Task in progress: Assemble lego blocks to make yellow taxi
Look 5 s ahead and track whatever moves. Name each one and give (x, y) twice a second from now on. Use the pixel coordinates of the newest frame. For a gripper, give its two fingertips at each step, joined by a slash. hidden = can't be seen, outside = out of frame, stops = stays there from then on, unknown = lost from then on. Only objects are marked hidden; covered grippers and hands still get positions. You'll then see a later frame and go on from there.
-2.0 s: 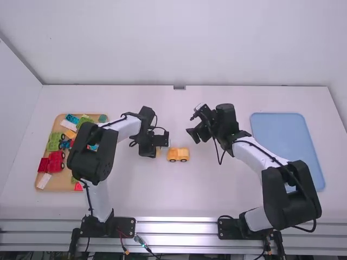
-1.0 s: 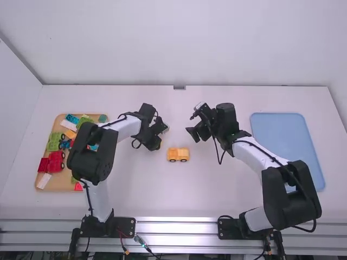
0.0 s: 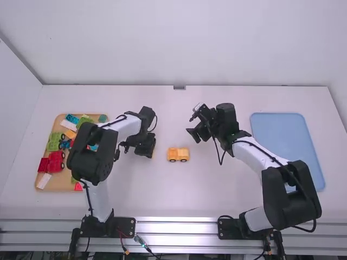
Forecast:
robot's left gripper: (150, 157)/(152, 151) (154, 158)/(154, 148) (149, 165)/(155, 147) (144, 128)/(164, 121) (145, 113)/(162, 124) (148, 121)/(150, 139) (149, 128)/(149, 148) (151, 130)/(152, 150) (151, 128)/(152, 148) (153, 138)/(152, 157) (154, 144)/(154, 159)

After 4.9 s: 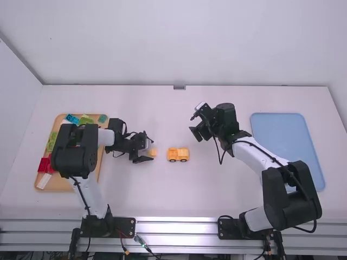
small yellow lego brick: (152, 152) (152, 152) (152, 153) (152, 153) (156, 150) (163, 149) (172, 151) stops
robot's left gripper: (154, 143)/(153, 159) (154, 148)/(154, 156) (154, 150)/(154, 158) (154, 151)/(154, 157) (154, 149)/(154, 155) (164, 144)/(164, 150) (175, 147)/(175, 153) (174, 149)/(174, 155) (173, 148)/(174, 154) stops
robot's right gripper: (190, 127)/(205, 112) (190, 127)/(205, 113) (185, 128)/(200, 113) (181, 134)/(194, 117) (187, 148)/(191, 128) (182, 161)/(183, 142) (179, 163)/(179, 145) (179, 160)/(180, 148) stops

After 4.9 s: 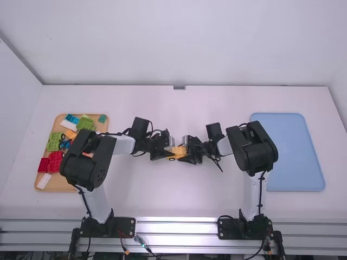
robot's left gripper: (174, 147)/(174, 155) (173, 146)/(174, 155) (174, 149)/(174, 154) (172, 144)/(174, 160) (175, 146)/(175, 146) (173, 153)/(173, 153) (173, 155)/(173, 155) (175, 148)/(175, 148) (176, 151)/(176, 151) (175, 152)/(175, 152) (168, 146)/(168, 156)

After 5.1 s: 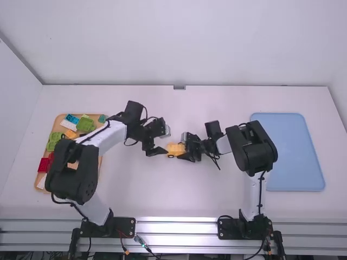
robot's left gripper: (165, 131)/(167, 151) (147, 116)/(156, 132) (128, 116)/(142, 124) (95, 107)/(112, 104) (57, 111)/(78, 99) (54, 133)/(67, 123) (63, 134)/(72, 127) (67, 137)/(74, 131) (67, 139)/(73, 134) stops
robot's right gripper: (178, 156)/(179, 145) (178, 157)/(179, 144) (183, 160)/(186, 143) (186, 148)/(191, 129) (183, 145)/(189, 125) stops

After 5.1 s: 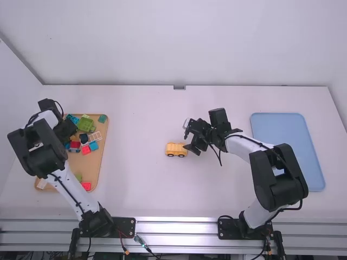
long orange-yellow lego brick: (69, 135) (70, 132) (106, 110) (128, 133) (140, 142) (150, 148) stops
blue lego brick: (72, 119) (80, 118) hidden (78, 118) stops
small lime lego brick: (85, 118) (95, 117) hidden hidden hidden (95, 117) (95, 117) (95, 117) hidden hidden hidden
robot's left gripper: (68, 137)/(73, 134) (71, 130)/(76, 127) (104, 112)/(110, 112) (126, 133)/(129, 138) (136, 139)/(137, 145) (149, 145)/(148, 151) (147, 146)/(147, 152) (146, 143)/(146, 161) (139, 124)/(148, 141) (142, 123)/(148, 140) (139, 125)/(143, 143)

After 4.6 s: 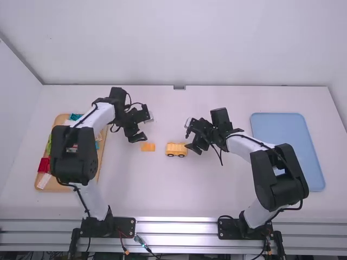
long orange-yellow lego brick: (148, 147) (148, 147) (148, 147) (148, 146) (148, 144) (151, 142) (155, 140) (159, 139) (164, 141) (168, 143) (173, 143)
robot's left gripper: (141, 122)/(146, 139) (141, 127)/(144, 145) (146, 132)/(148, 151) (148, 140)/(148, 151) (149, 141)/(149, 148) (149, 142)/(149, 147) (152, 139)/(152, 144) (161, 138)/(161, 143) (163, 140)/(163, 145) (169, 141)/(169, 147) (174, 141)/(174, 146)
robot's right gripper: (185, 145)/(193, 127) (185, 146)/(192, 127) (179, 150)/(183, 129) (178, 152)/(181, 132) (177, 152)/(180, 133) (178, 153)/(181, 133) (177, 153)/(181, 134) (177, 157)/(181, 138) (176, 158)/(178, 140) (177, 155)/(178, 144) (177, 155)/(178, 143)

